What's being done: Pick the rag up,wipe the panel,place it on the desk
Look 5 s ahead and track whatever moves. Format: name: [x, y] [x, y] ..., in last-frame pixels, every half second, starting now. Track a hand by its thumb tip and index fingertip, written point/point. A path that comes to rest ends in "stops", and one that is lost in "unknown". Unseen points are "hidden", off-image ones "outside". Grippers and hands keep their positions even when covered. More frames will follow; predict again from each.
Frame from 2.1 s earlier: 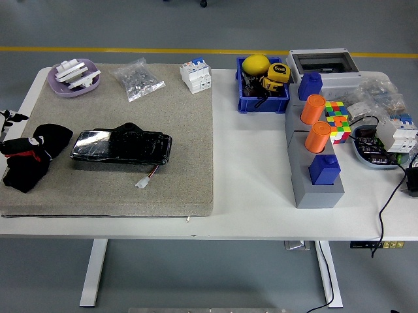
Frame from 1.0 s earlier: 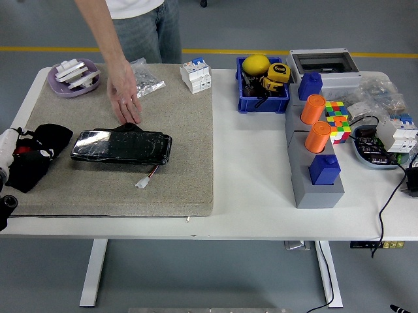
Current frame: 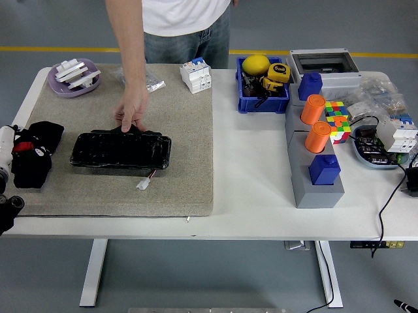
black rag with red trim: [36, 153] [40, 147] [53, 140] [75, 149] [105, 154] [137, 165] [151, 171] [134, 162] [105, 152] [86, 148] [74, 146]
left robot hand: [47, 155]/[30, 132] [51, 148]/[34, 125] [64, 142]/[47, 119] [86, 150]/[70, 126] [116, 158]/[102, 131] [147, 172]/[138, 141] [161, 179]/[153, 147] [144, 168]/[131, 137] [114, 156]/[99, 128] [96, 151]/[81, 124] [85, 149]/[68, 122]

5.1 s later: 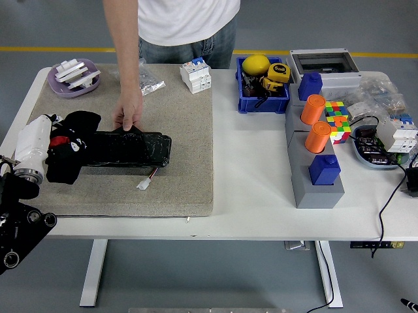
black rag with red trim: [71, 145] [107, 152] [138, 162] [154, 170] [136, 161] [109, 151] [82, 146] [76, 145] [105, 151] [132, 160] [150, 170]
left robot hand: [83, 148]/[66, 122] [118, 155]/[104, 126] [149, 167]/[139, 136] [164, 177]/[157, 144] [146, 167]/[135, 136] [119, 156]/[104, 127] [93, 150]/[77, 123] [88, 149]/[71, 122] [116, 155]/[102, 127] [143, 167]/[132, 136] [161, 178]/[153, 146]

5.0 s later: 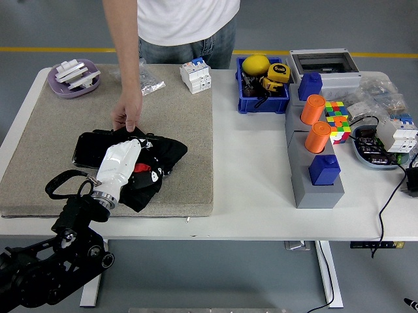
black rag with red trim: [150, 170] [125, 158] [93, 149] [71, 147] [82, 148] [114, 154] [140, 165] [149, 171] [132, 162] [103, 152] [76, 148]
left robot hand: [161, 178]/[153, 146] [137, 164]/[124, 135] [105, 154]/[88, 127] [83, 150]/[64, 125] [95, 151]/[77, 125] [126, 159]/[113, 130] [152, 172]/[142, 141] [161, 178]/[152, 146] [143, 168]/[130, 139] [114, 157]/[98, 131] [88, 152]/[70, 127]

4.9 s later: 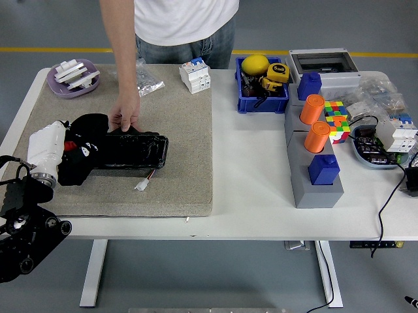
black rag with red trim: [80, 148] [57, 147] [35, 148] [35, 158] [39, 159] stops
left robot hand: [92, 153]/[74, 127] [69, 150]/[49, 126] [46, 149]/[25, 125] [47, 158]/[26, 135] [55, 160]/[33, 137] [60, 157]/[40, 134] [56, 147]/[39, 124] [60, 125]/[38, 103] [70, 106]/[42, 84] [78, 103]/[54, 82] [81, 105]/[62, 87]
right robot hand: [404, 297]/[417, 312] [404, 296]/[417, 312] [404, 294]/[417, 312] [404, 294]/[417, 312] [405, 294]/[417, 312] [405, 294]/[417, 312] [405, 295]/[417, 312] [404, 297]/[417, 312] [402, 298]/[417, 312] [399, 302]/[417, 312] [396, 308]/[417, 312]
human hand: [124, 131]/[139, 130] [125, 130]/[140, 130] [127, 116]/[141, 116] [125, 41]/[135, 44] outside outside outside outside outside outside outside

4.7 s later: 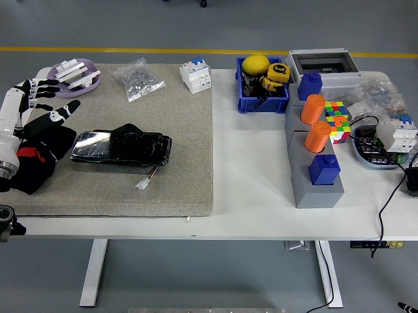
left robot hand: [80, 102]/[59, 82] [82, 106]/[64, 90] [80, 107]/[63, 89] [78, 105]/[60, 86] [73, 103]/[56, 84] [69, 103]/[53, 85] [69, 104]/[53, 85] [65, 101]/[48, 83] [58, 121]/[41, 102] [46, 143]/[35, 123] [52, 156]/[37, 134]
right robot hand: [398, 303]/[417, 312] [394, 312]/[417, 312] outside outside outside outside outside outside outside [390, 312]/[417, 312] [389, 310]/[417, 312]

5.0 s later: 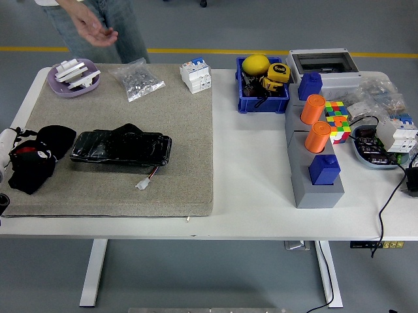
black rag with red trim: [40, 158] [40, 158] [38, 155] [35, 154] [41, 143] [57, 141] [82, 148] [116, 158] [147, 171] [142, 168] [115, 156]
left robot hand: [52, 156]/[37, 134] [52, 158]/[36, 134] [50, 157]/[32, 133] [47, 155]/[28, 132] [53, 145]/[33, 119] [68, 144]/[51, 116] [92, 152]/[76, 124] [126, 163]/[113, 133] [157, 178]/[149, 145] [151, 175]/[141, 142] [123, 163]/[109, 134]
right robot hand: [389, 310]/[417, 312] [392, 309]/[417, 312] [395, 308]/[417, 312] [397, 309]/[417, 312] [397, 309]/[417, 312] [397, 309]/[417, 312] [398, 308]/[417, 312] [399, 308]/[417, 312] stops
human hand: [106, 34]/[116, 37] [122, 101]/[133, 101] [127, 129]/[141, 128] [125, 130]/[143, 130] [126, 130]/[143, 130] [126, 130]/[143, 130] [126, 131]/[143, 131] [128, 131]/[141, 130] [129, 131]/[143, 131] stops

